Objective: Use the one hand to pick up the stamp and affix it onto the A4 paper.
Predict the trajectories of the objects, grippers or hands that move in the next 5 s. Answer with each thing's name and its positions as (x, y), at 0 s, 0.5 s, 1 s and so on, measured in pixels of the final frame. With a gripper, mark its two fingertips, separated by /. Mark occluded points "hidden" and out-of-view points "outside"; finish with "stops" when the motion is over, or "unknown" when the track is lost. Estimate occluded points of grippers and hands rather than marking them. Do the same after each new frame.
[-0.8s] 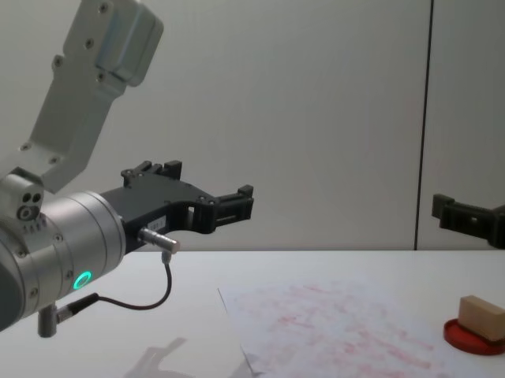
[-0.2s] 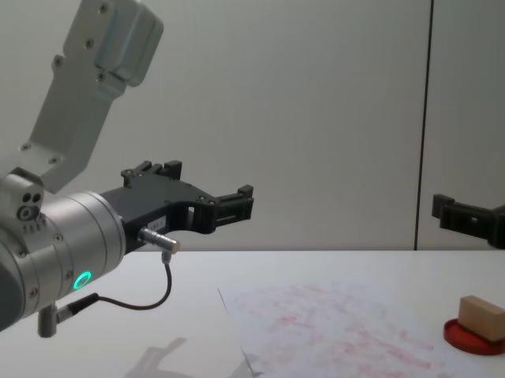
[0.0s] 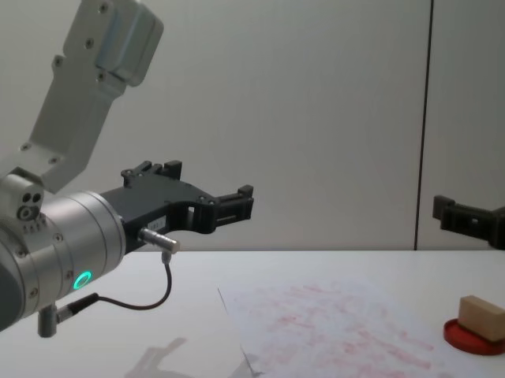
wooden block stamp: (483, 318) (483, 318) (483, 318) (483, 318) (483, 318) (480, 317) (458, 295) (403, 298) (370, 331) (343, 361) (338, 376)
right gripper: (440, 207)/(503, 198) (445, 242)/(503, 230) (450, 269)/(503, 258) (454, 296)/(503, 285) (460, 319)/(499, 309) (472, 315)/(492, 309) (451, 295)/(470, 289) (397, 298)/(417, 291) (364, 332)/(384, 323) (336, 363)/(356, 352) (330, 376)/(351, 367)

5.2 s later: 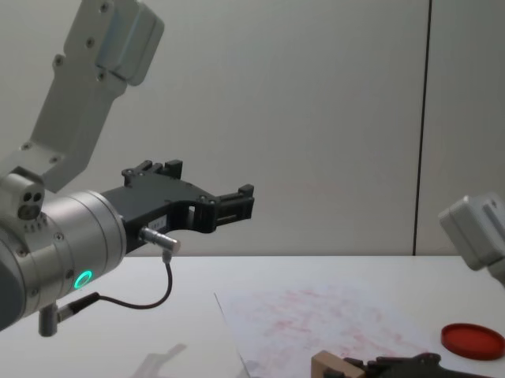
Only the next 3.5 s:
wooden block stamp: (337, 376) (346, 365) (392, 277) (454, 268) (479, 286) (479, 307) (479, 314) (479, 313)
right gripper: (329, 376)/(350, 369) (339, 365)/(359, 354) (386, 276)/(406, 270) (447, 267)/(467, 261) (472, 285)/(491, 280) (472, 305)/(491, 299) (465, 303)/(495, 293) (455, 286)/(502, 270)

